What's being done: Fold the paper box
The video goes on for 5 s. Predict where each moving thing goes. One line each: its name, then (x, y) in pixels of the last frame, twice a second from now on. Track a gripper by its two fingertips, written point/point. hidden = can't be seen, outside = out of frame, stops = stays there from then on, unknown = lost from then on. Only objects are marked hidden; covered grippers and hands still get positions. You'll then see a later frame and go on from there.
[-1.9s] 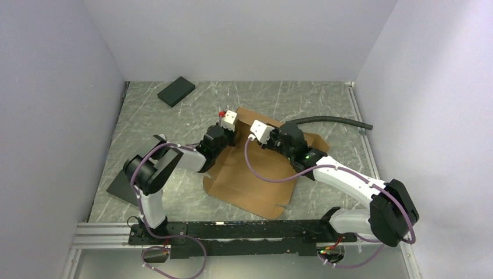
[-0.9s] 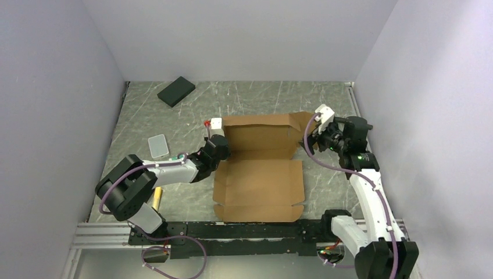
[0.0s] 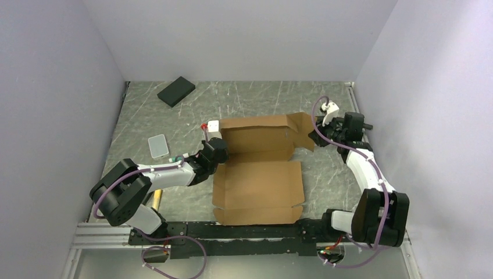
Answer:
brown cardboard box: (260, 168) (261, 167) (261, 166) (264, 163) (267, 161) (269, 160) (271, 159) (272, 160) (272, 162) (272, 164) (269, 165)
robot's left gripper: (223, 146)/(223, 146) (223, 145)/(223, 145) (224, 147)/(224, 147) (226, 146)/(226, 146) (227, 146)/(227, 146) (231, 144)/(231, 144) stops
robot's right gripper: (309, 134)/(311, 134) (295, 140)/(295, 140) (289, 142)/(290, 141) (288, 137)/(289, 137) (285, 137)/(285, 137) (286, 133)/(288, 133) (284, 133)/(285, 133) (282, 133)/(284, 133) (303, 131)/(304, 131) (301, 131)/(309, 130) (305, 141)/(320, 134)

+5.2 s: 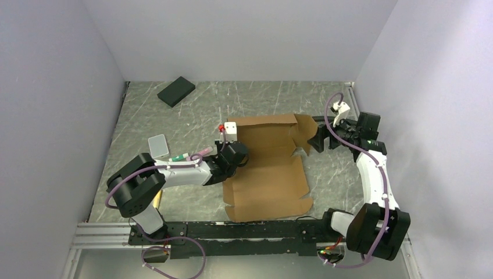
brown cardboard box: (267, 166) (267, 151) (267, 153) (266, 153) (266, 153) (266, 156) (267, 158) (267, 158) (268, 156) stops
robot's right gripper: (308, 141)/(323, 132) (297, 154)/(306, 149) (302, 151)/(302, 151) (302, 150)/(311, 149) (301, 150)/(305, 150) (294, 152)/(296, 152) (305, 143)/(310, 144) (301, 131)/(315, 124) (301, 129)/(301, 129) (289, 139)/(294, 137) (286, 140)/(296, 134)

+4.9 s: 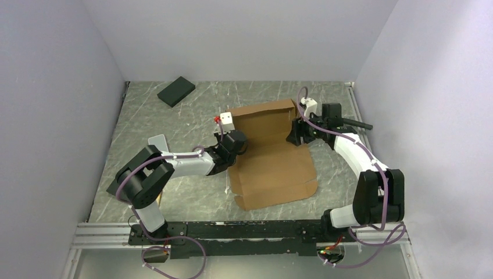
robot's left gripper: (231, 136)/(231, 136) (229, 137)/(229, 137) (228, 137)/(228, 137) (227, 137)/(227, 137) (227, 137)/(227, 137) (226, 137)/(226, 137) (226, 137)/(226, 137) (227, 139)/(227, 139) (235, 145)/(235, 145) stops
robot's right gripper: (287, 139)/(297, 134) (290, 145)/(299, 135) (309, 140)/(319, 129) (320, 125)/(331, 115) (303, 126)/(306, 109) (295, 142)/(295, 126) (286, 137)/(288, 128) (283, 129)/(290, 122) (291, 120)/(292, 120) (284, 125)/(292, 120) (287, 119)/(300, 109)

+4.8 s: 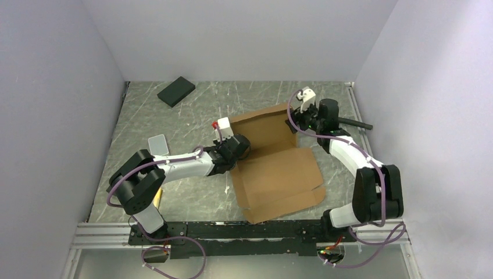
brown cardboard box: (273, 163) (274, 163) (275, 162) (280, 160) (279, 160) (276, 161) (272, 157) (272, 157) (263, 164) stops
robot's left gripper: (232, 147)/(232, 147) (232, 147)/(232, 147) (234, 147)/(234, 147) (236, 149)/(236, 149) (235, 149)/(235, 149) (230, 154)/(242, 147) (217, 144)/(235, 137) (220, 138)/(233, 135) (232, 135)/(232, 135) (225, 137)/(230, 138) (224, 126)/(232, 126)
robot's right gripper: (285, 121)/(298, 112) (289, 123)/(302, 114) (291, 117)/(292, 117) (288, 115)/(291, 114) (285, 119)/(300, 110) (299, 120)/(318, 107) (298, 127)/(315, 113) (297, 129)/(313, 115) stops

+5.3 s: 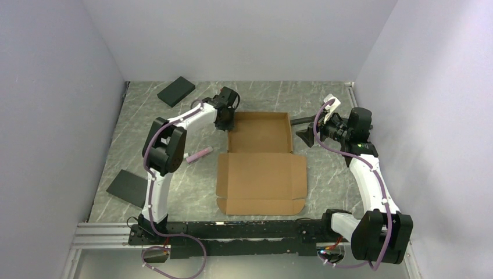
brown cardboard box: (261, 164) (255, 167) (254, 167) (255, 167) (255, 167) (251, 172) (253, 166) (255, 158) (258, 155) stops
robot's left gripper: (226, 130)/(230, 130) (229, 131)/(229, 131) (222, 120)/(231, 122) (190, 137)/(211, 136) (186, 170)/(203, 167) (187, 174)/(204, 170) (195, 174)/(210, 168) (202, 175)/(217, 168) (199, 177)/(216, 170) (203, 163)/(216, 155) (212, 159)/(217, 154)
robot's right gripper: (297, 132)/(311, 118) (297, 132)/(311, 118) (289, 148)/(296, 129) (268, 123)/(272, 107) (260, 125)/(262, 114) (262, 122)/(262, 122) (284, 122)/(284, 122) (304, 139)/(304, 139) (309, 141)/(310, 141) stops

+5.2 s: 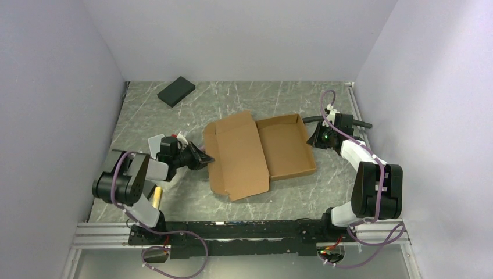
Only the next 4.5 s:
brown cardboard box: (259, 153) (249, 144) (241, 141) (246, 147) (252, 154) (254, 152) (264, 151) (265, 151) (267, 152) (269, 151)
robot's left gripper: (214, 160)/(214, 159) (209, 130)/(209, 130) (210, 108)/(210, 108) (231, 114)/(231, 114) (240, 112)/(240, 112) (244, 112)/(244, 112) (208, 114)/(222, 123) (194, 151)/(205, 152) (220, 149)/(228, 155) (230, 146)/(237, 153)
robot's right gripper: (308, 142)/(308, 142) (300, 142)/(300, 142) (276, 155)/(280, 154) (286, 154)/(294, 140) (285, 129)/(294, 114) (283, 121)/(283, 121) (297, 126)/(297, 125) stops

